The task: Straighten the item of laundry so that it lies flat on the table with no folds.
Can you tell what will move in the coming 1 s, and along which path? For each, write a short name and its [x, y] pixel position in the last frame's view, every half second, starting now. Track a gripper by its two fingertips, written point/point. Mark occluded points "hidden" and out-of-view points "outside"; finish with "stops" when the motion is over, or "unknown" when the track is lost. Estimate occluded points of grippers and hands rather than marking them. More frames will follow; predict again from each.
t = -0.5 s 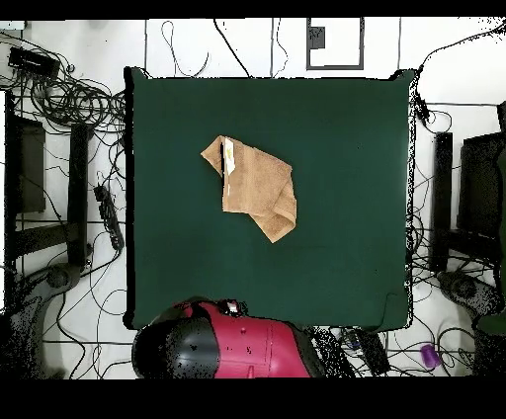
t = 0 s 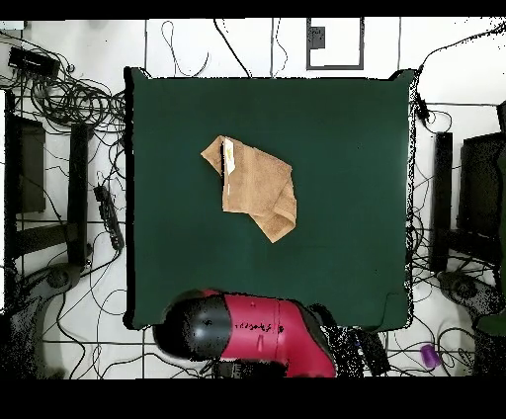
gripper: [219, 303]/[238, 301] [232, 304]/[248, 302] [235, 310]/[251, 309]

